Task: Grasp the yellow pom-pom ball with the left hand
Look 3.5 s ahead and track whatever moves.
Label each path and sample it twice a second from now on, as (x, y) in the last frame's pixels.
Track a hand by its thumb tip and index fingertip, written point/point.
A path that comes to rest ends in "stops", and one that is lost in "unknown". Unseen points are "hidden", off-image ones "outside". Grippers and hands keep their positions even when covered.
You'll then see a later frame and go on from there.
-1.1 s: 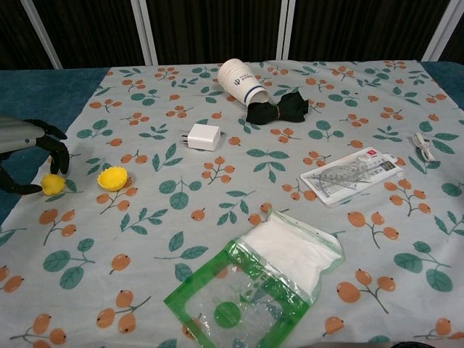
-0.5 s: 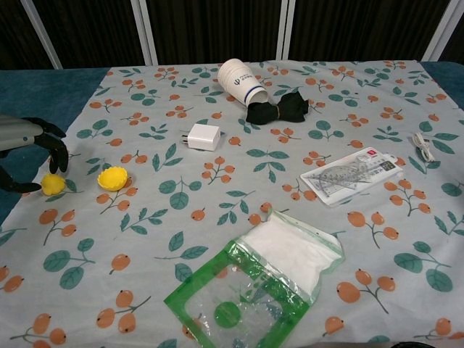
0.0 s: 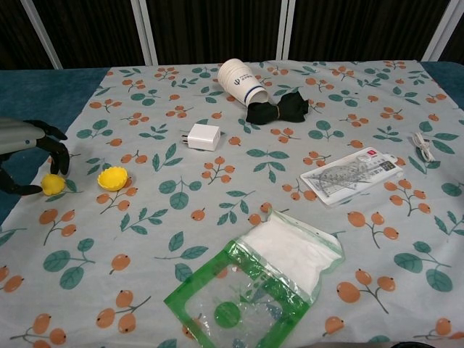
yellow pom-pom ball: (53, 184) (53, 184) (59, 174) (69, 157) (105, 161) (117, 169) (114, 169) (113, 175)
left robot hand: (41, 189)/(54, 173) (44, 191)/(57, 175) (53, 183)/(63, 166) (65, 166)/(72, 148) (101, 169)/(107, 152) (111, 177)/(119, 161) (106, 171)/(120, 151) (101, 149)/(130, 111)

